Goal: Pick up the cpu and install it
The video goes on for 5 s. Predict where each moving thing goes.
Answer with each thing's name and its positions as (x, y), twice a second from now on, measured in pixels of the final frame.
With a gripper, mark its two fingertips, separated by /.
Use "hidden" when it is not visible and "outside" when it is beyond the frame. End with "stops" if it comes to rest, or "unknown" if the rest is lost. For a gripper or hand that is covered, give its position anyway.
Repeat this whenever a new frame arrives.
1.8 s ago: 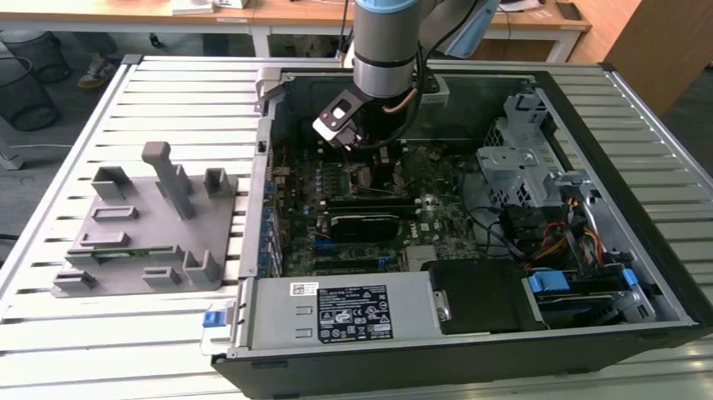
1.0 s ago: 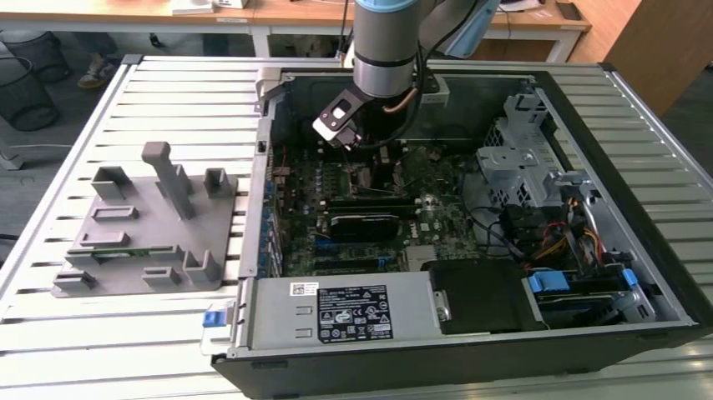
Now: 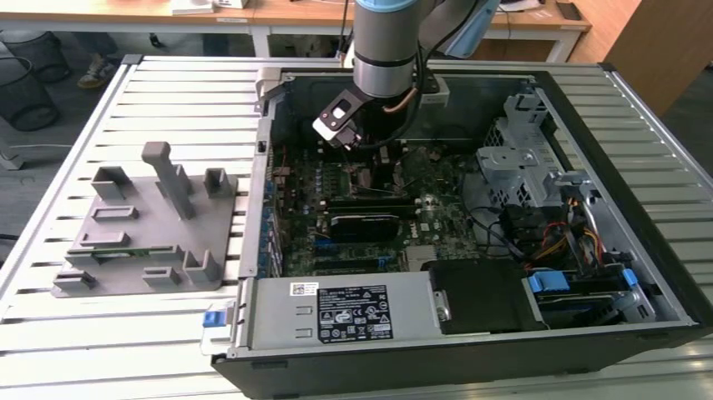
gripper: (376, 195)/(372, 175) (376, 196)/(372, 172) (377, 194)/(372, 170) (376, 190)/(373, 174) (375, 185)/(374, 177) (375, 180)/(375, 180) stops

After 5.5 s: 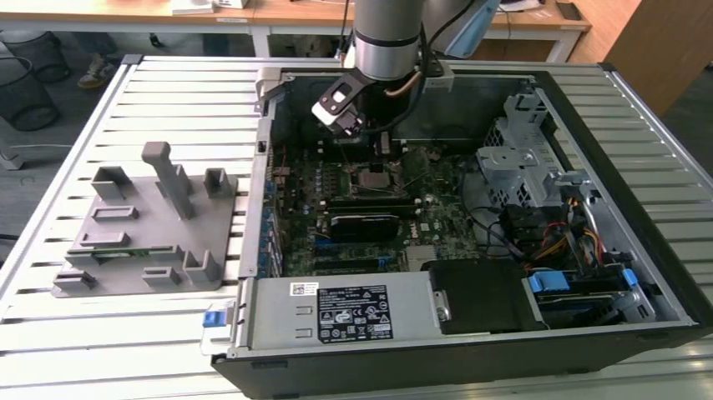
gripper: (375, 175)/(375, 175) (375, 169)/(375, 169) (375, 166)/(375, 166) (376, 171)/(376, 170) (376, 166)/(376, 166) (376, 165)/(376, 165) (381, 165)/(381, 164) (385, 164)/(385, 164) (386, 159)/(386, 159) stops

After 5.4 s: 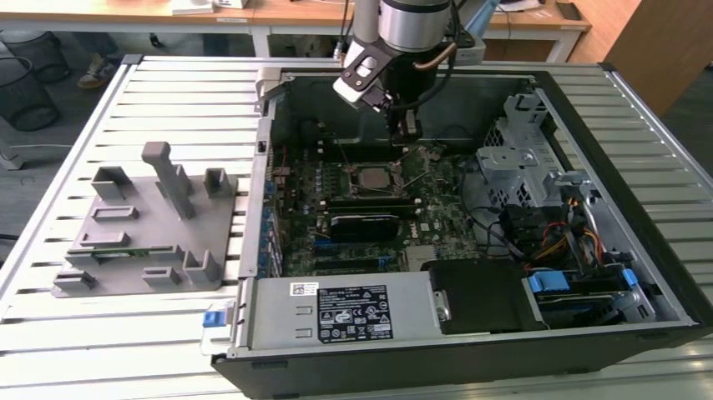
gripper: (395, 159)/(395, 158) (399, 159)/(399, 158) (401, 159)/(401, 158) (403, 158)/(403, 158) (407, 158)/(407, 158) (410, 158)/(410, 158) (415, 158)/(415, 158) (417, 157)/(417, 157) (419, 156)/(419, 156) stops

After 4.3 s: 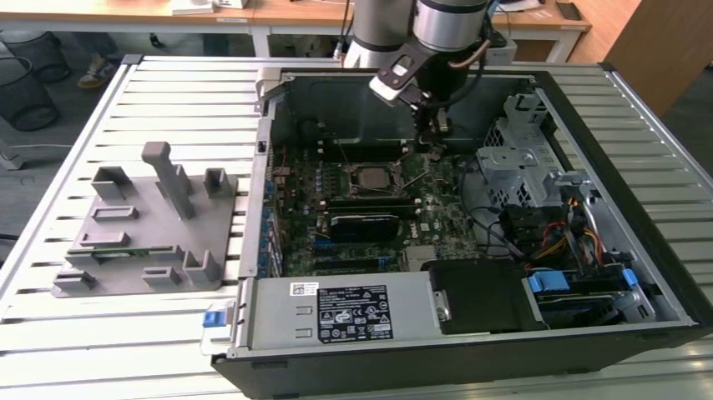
gripper: (420, 156)/(420, 156) (423, 157)/(423, 156) (425, 157)/(425, 157) (428, 157)/(428, 157) (431, 157)/(431, 156) (434, 157)/(434, 156) stops

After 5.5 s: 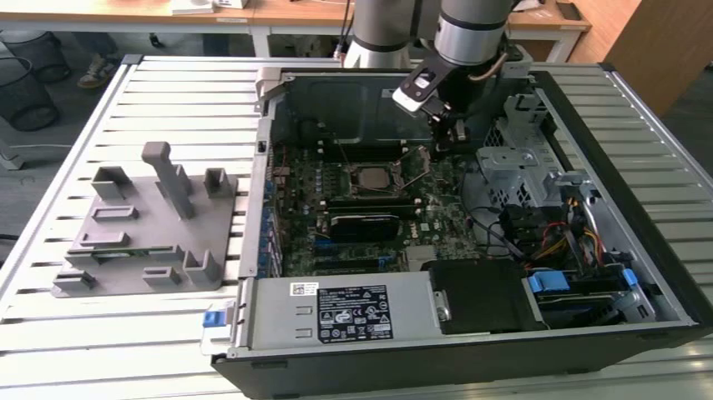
metal CPU socket retention frame: (413, 167) (413, 167) (413, 167) (413, 167) (412, 165) (410, 164) (409, 164) (407, 163) (405, 163) (403, 162) (398, 164)
gripper: (436, 163)/(436, 163) (436, 163)/(435, 163) (434, 164)/(434, 163) (433, 164)/(433, 163) (431, 163)/(431, 163) (429, 163)/(429, 162) (428, 162)/(427, 162) (425, 161)/(425, 161) (423, 161)/(423, 161) (420, 161)/(420, 161) (417, 161)/(417, 161)

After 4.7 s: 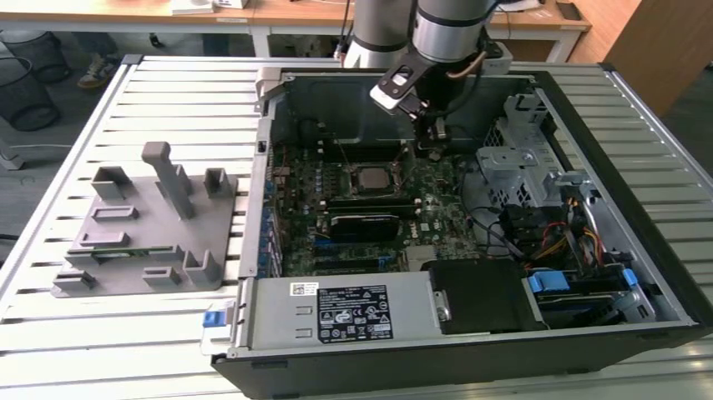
metal CPU socket retention frame: (402, 162) (396, 166) (390, 169) (383, 172) (377, 175) stops
gripper: (419, 161)/(419, 161) (415, 161)/(415, 161) (411, 161)/(411, 161) (407, 161)/(407, 161) (403, 162)/(403, 161) (399, 162)/(398, 161) (393, 162)/(393, 162) (388, 162)/(388, 162) stops

